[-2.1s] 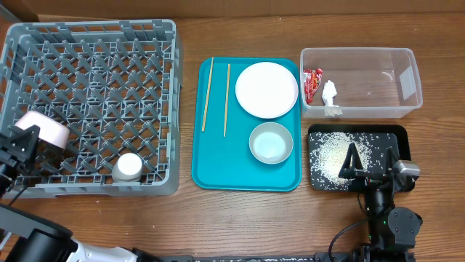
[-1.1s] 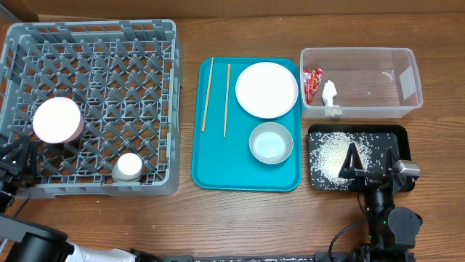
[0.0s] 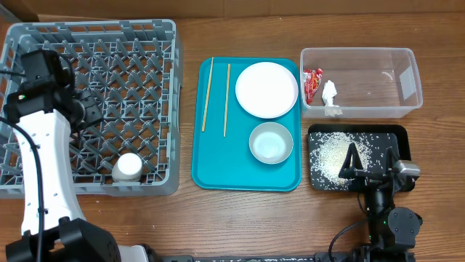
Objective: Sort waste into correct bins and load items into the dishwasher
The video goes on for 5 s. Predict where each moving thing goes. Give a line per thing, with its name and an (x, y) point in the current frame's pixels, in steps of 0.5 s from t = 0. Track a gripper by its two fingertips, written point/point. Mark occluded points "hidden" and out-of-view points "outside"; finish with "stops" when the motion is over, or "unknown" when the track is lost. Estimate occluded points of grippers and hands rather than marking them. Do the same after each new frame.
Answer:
robot's left gripper: (74, 125)/(94, 116) (81, 126)/(90, 121) (79, 126)/(94, 118) (93, 122)/(93, 122) (68, 120)/(85, 111) (83, 125)/(87, 124) (80, 113)/(81, 113) (62, 114)/(88, 102) (76, 119)/(90, 113) (81, 121)/(97, 115) (67, 121)/(95, 109)

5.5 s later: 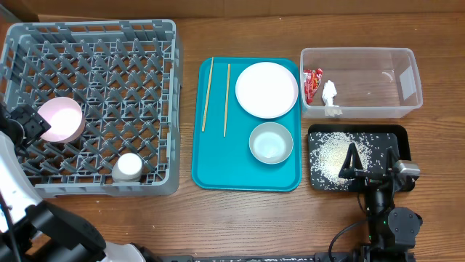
pink bowl: (61, 119) (62, 120) hidden hidden (121, 91) (126, 92) (132, 90) (140, 89) (153, 96) stops
robot's left gripper: (17, 147)/(43, 125) (44, 140)/(47, 137) (31, 126)/(31, 126) (106, 70)/(106, 70) (111, 83)/(111, 83) (119, 83)/(119, 83) (126, 80)/(127, 80) (136, 79)/(141, 83) (145, 80)/(166, 95) (203, 86)/(234, 89) (245, 131)/(262, 133)

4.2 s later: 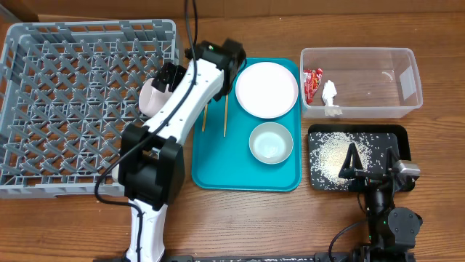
pale grey bowl: (271, 143) (271, 143) (271, 143) (255, 133) (239, 123) (178, 113) (117, 103) (80, 89) (83, 77) (92, 78) (108, 79)
robot's left gripper: (153, 84)/(178, 98) (224, 103)/(249, 106) (243, 134)/(257, 136) (245, 140)/(250, 141) (211, 115)/(211, 115) (131, 65)/(131, 65) (75, 81)/(75, 81) (72, 92)/(72, 92) (73, 82)/(73, 82) (85, 80)/(85, 80) (98, 82)/(99, 82)

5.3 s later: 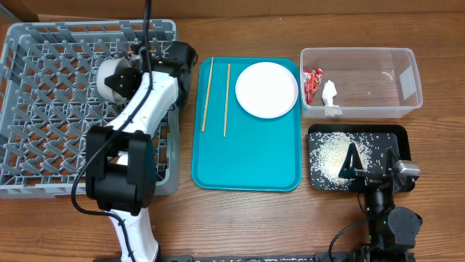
pale grey bowl: (115, 81) (123, 88) (129, 91) (135, 93) (135, 93) (135, 93) (135, 93) (135, 93) hidden (135, 93) hidden
pale pink plate: (267, 90) (267, 90) (267, 90) (267, 91) (268, 100) (270, 108) (259, 109) (210, 90) (102, 56) (82, 79) (87, 92)
robot's left gripper: (107, 82)/(109, 82) (112, 78)/(124, 83) (139, 59)/(160, 67) (229, 71)/(264, 81) (241, 106)/(259, 105) (240, 118)/(249, 117) (235, 112)/(235, 112) (169, 83)/(169, 83) (77, 70)/(77, 70) (64, 81)/(65, 81) (64, 79)/(90, 85)

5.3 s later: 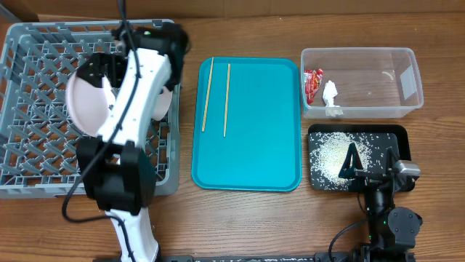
wooden chopstick: (227, 100) (227, 100) (227, 100) (228, 100) (192, 96) (128, 90) (65, 83) (46, 88) (62, 106) (75, 111) (78, 114)
robot's left gripper: (83, 73)/(116, 77) (181, 71)/(221, 76) (231, 99)/(256, 100) (219, 107)/(236, 106) (224, 114)/(224, 114) (137, 87)/(137, 87) (49, 93)/(49, 93) (52, 106)/(52, 106) (54, 112)/(65, 111) (16, 84)/(57, 72) (150, 66)/(185, 64)

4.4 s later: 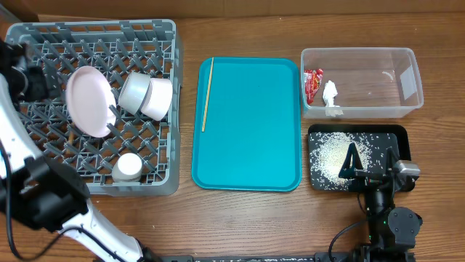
wooden chopstick: (208, 95) (208, 95) (208, 95) (208, 95) (204, 93) hidden (20, 83) (39, 94) (69, 108) (75, 111) hidden
robot's left gripper: (19, 96)/(60, 87) (118, 55)/(152, 50) (202, 88)/(228, 88) (201, 98)/(220, 97) (206, 104)/(207, 104) (84, 69)/(85, 69) (25, 92)/(25, 92) (35, 99)/(35, 99) (51, 108)/(79, 99) outside/(41, 56) (140, 46)/(188, 68)

